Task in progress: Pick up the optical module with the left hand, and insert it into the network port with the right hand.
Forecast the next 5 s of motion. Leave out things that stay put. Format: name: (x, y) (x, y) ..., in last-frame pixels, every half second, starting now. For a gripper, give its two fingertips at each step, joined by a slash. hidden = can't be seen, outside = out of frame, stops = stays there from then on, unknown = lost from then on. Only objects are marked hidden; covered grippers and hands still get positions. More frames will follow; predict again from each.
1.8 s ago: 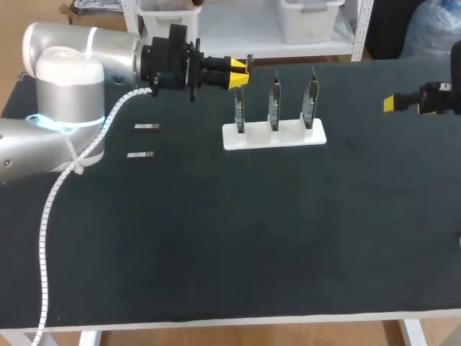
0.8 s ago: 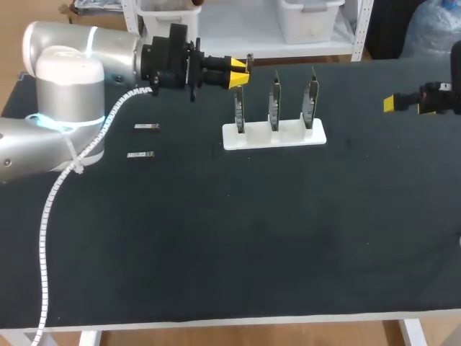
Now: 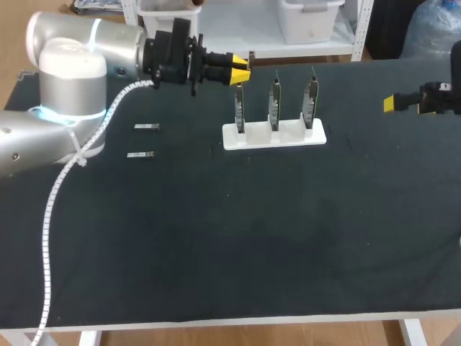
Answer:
robot's right gripper: (387, 107)/(419, 110) (383, 93)/(415, 92) (356, 96)/(383, 77) (339, 93)/(365, 68) (340, 94)/(363, 70) (313, 82)/(333, 47) (279, 68)/(297, 29) (272, 66)/(285, 29) (278, 66)/(281, 30) (283, 65)/(277, 30) (282, 63)/(275, 29)

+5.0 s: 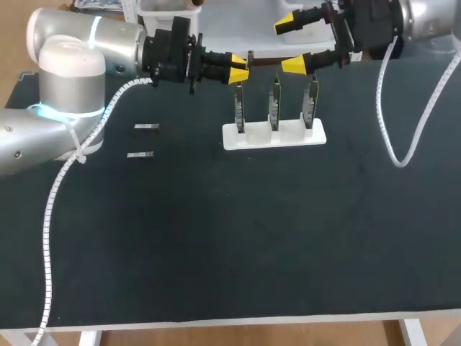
robot's right gripper: (282, 63)/(275, 29) (283, 63)/(276, 29) (277, 70)/(269, 37) (268, 74)/(260, 43) (256, 75)/(248, 43) (255, 73)/(246, 42) (253, 75)/(245, 45) (251, 73)/(242, 43) (251, 74)/(243, 44) (248, 76)/(240, 47) (248, 75)/(239, 46)

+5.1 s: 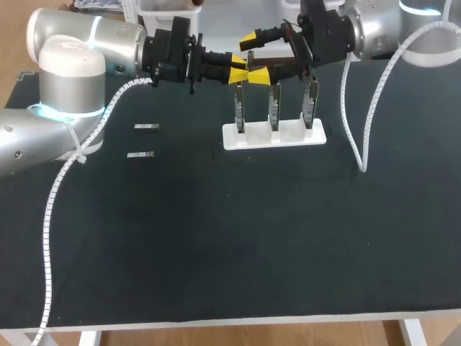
robot's left gripper: (248, 68)/(248, 72) (248, 68)/(248, 72) (248, 69)/(248, 74) (248, 62)/(247, 78) (249, 54)/(246, 87) (235, 57)/(234, 89) (227, 55)/(225, 85) (218, 51)/(217, 81) stops
robot's right gripper: (248, 75)/(239, 46) (246, 69)/(241, 52) (244, 61)/(242, 56) (243, 62)/(242, 57) (244, 62)/(242, 57) (244, 62)/(242, 57) (244, 62)/(242, 57) (244, 62)/(242, 57) (244, 62)/(242, 57) (244, 63)/(242, 59) (234, 63)/(232, 58)

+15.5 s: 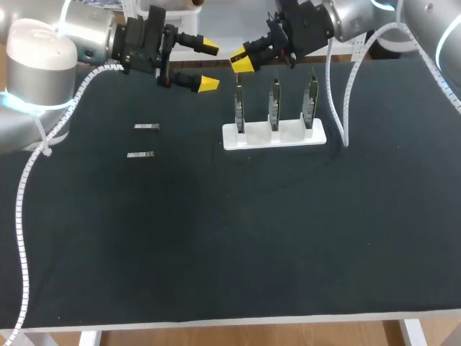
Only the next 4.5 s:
small silver optical module: (238, 70) (238, 72) (238, 74) (238, 77) (238, 79) (239, 86) stops
robot's right gripper: (232, 66)/(230, 62) (233, 67)/(231, 63) (233, 70)/(231, 66) (232, 74)/(230, 70) (233, 75)/(231, 71) (237, 84)/(228, 63) (238, 87)/(227, 61) (243, 80)/(231, 53) (241, 74)/(234, 58) (237, 66)/(237, 66)

